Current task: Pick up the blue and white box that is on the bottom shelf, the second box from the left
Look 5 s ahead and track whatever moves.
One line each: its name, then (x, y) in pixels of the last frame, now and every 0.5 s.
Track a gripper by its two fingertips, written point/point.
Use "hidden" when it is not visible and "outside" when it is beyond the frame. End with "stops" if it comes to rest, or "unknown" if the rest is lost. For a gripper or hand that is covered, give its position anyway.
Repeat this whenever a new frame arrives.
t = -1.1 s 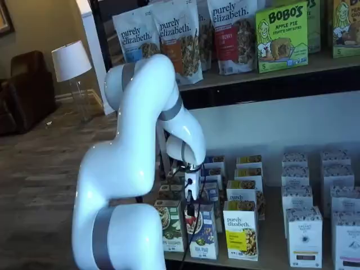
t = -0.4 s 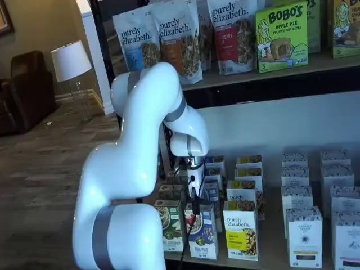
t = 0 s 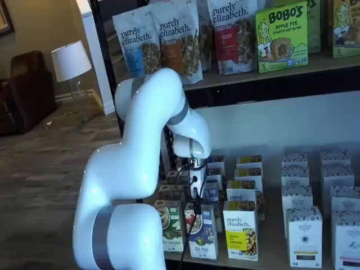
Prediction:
blue and white cereal box: (202, 231) (202, 231) (202, 231) (202, 231) (202, 232) (202, 232) (201, 233) (200, 233) (198, 232) (196, 231) (192, 231)
gripper: (198, 212)/(202, 197) (198, 214)/(202, 199) (198, 216)/(202, 202) (198, 220)/(202, 206) (199, 221)/(202, 210) (199, 221)/(202, 210) (199, 222)/(202, 212) (198, 223)/(200, 213) (197, 223)/(199, 214) (195, 220)/(197, 211) (190, 220)/(193, 211)

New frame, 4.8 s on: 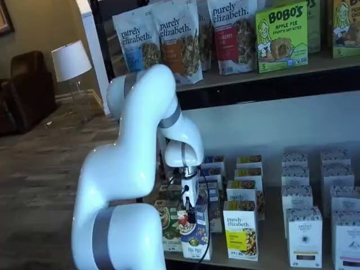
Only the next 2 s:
blue and white cereal box: (195, 231) (189, 233) (184, 234) (180, 232) (177, 231)
gripper: (193, 219)/(195, 210) (187, 221)/(190, 212) (181, 224)/(184, 214) (176, 220)/(180, 210) (176, 217)/(180, 207)

